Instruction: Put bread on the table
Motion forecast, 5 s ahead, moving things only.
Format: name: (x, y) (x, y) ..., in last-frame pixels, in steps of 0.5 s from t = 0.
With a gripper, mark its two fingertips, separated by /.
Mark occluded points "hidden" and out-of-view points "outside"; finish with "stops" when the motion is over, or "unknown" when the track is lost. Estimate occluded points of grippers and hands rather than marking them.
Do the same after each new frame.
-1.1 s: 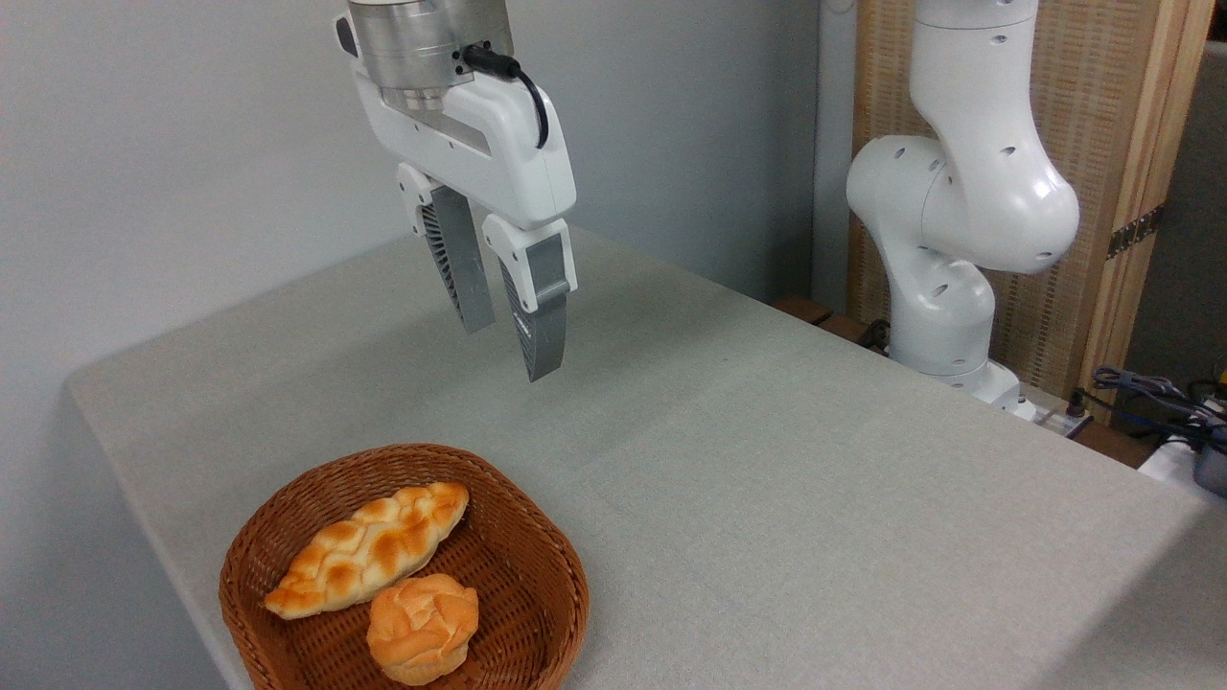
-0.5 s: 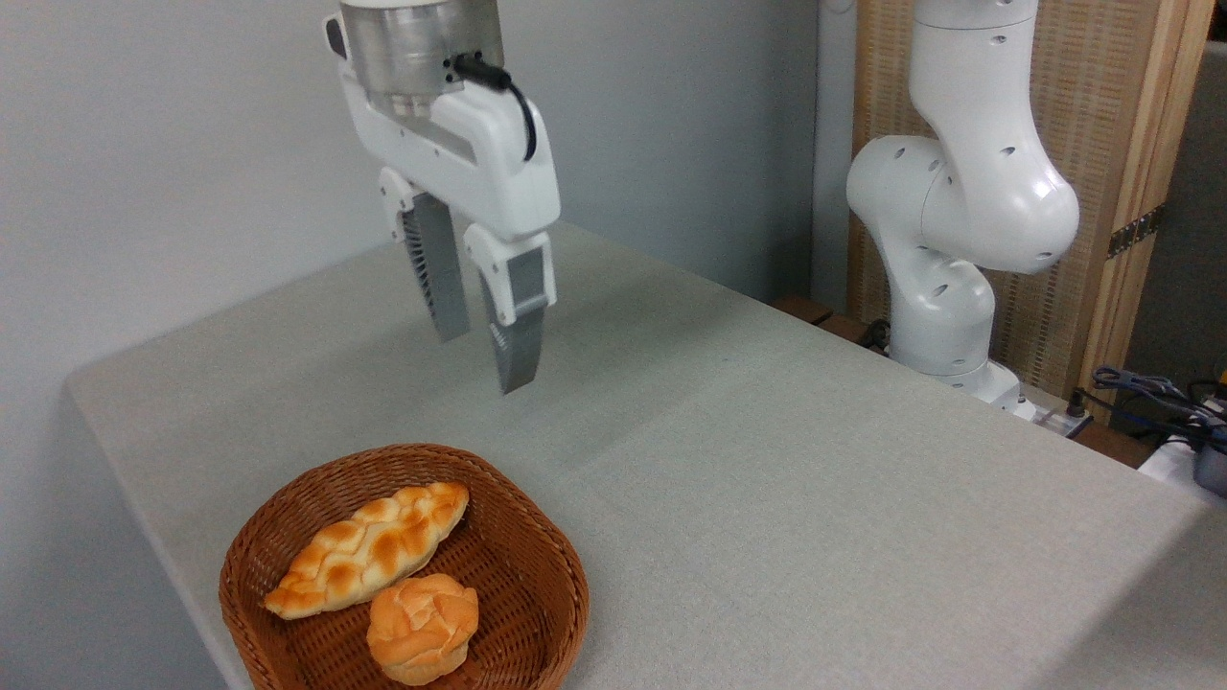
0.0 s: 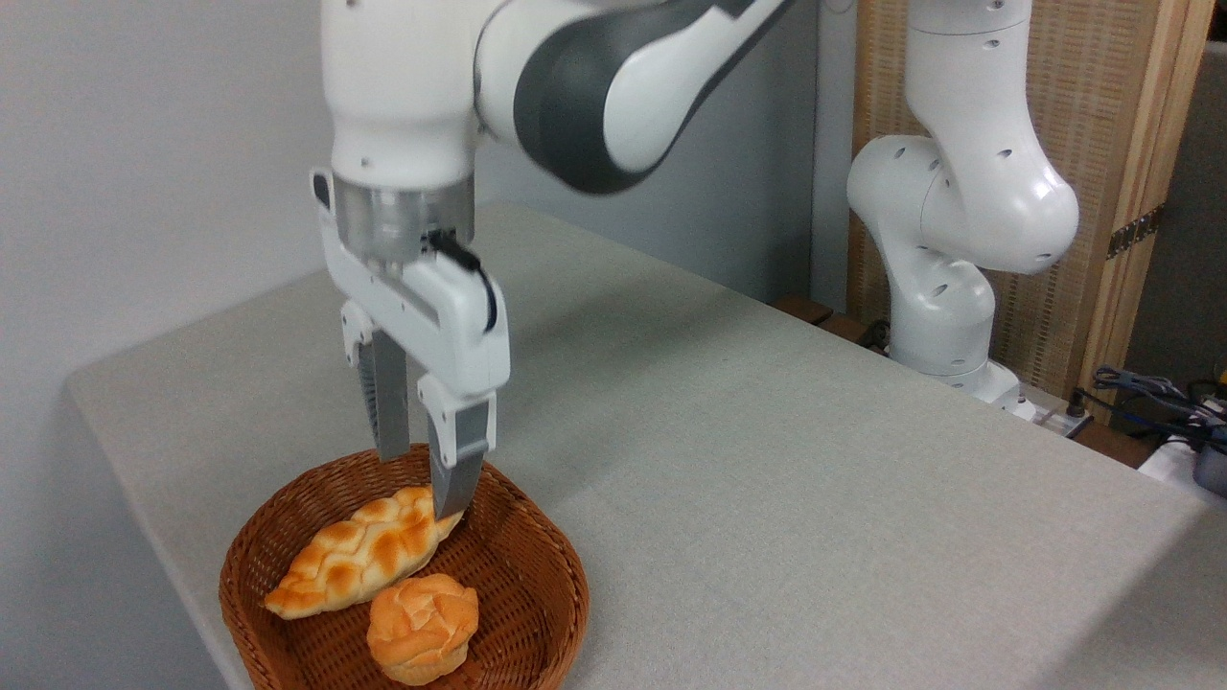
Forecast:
long braided bread loaf: (366, 550) (366, 550) (365, 550) (363, 550) (424, 506) (502, 451) (569, 409) (593, 423) (584, 416) (599, 426) (621, 441)
robot gripper: (391, 456)/(453, 514) (390, 490)/(443, 542) (380, 512)/(421, 554) (378, 517)/(413, 556) (438, 472)/(469, 506) (514, 415)/(541, 443) (579, 374)/(602, 397) (600, 395)/(623, 419) (589, 389)/(613, 414) (538, 356)/(581, 392) (479, 316)/(544, 368)

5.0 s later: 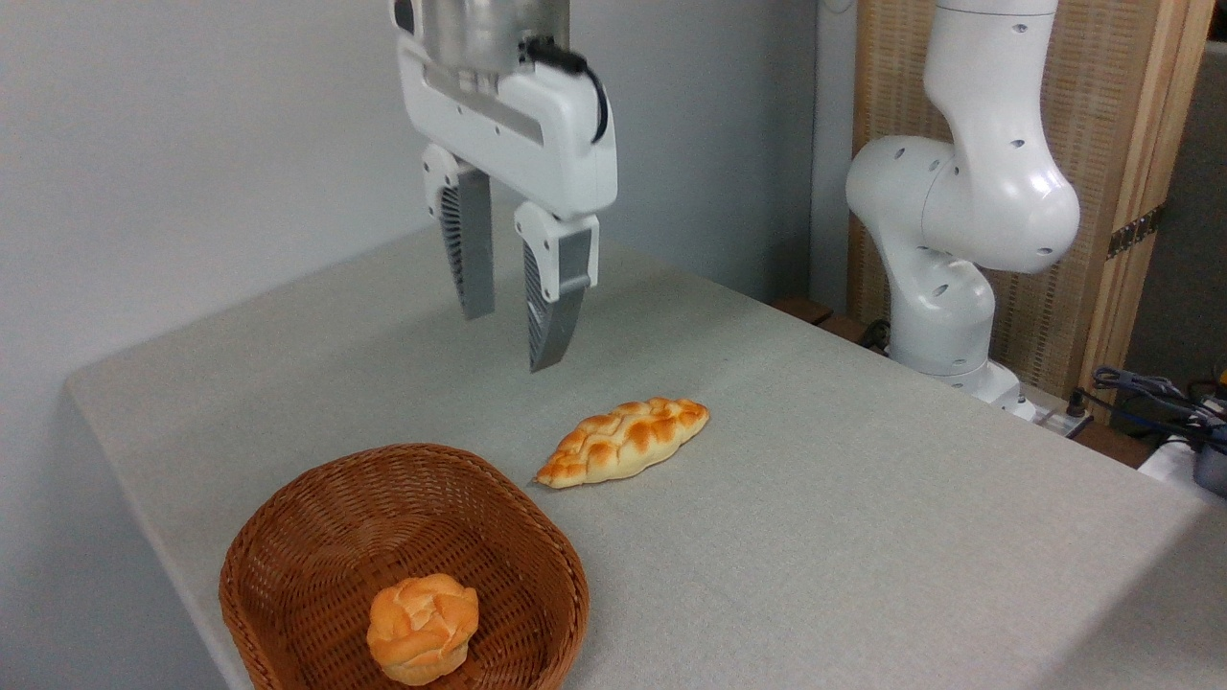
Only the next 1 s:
robot gripper: (479, 316)/(544, 368) (453, 309)/(518, 360) (464, 320)/(527, 366)

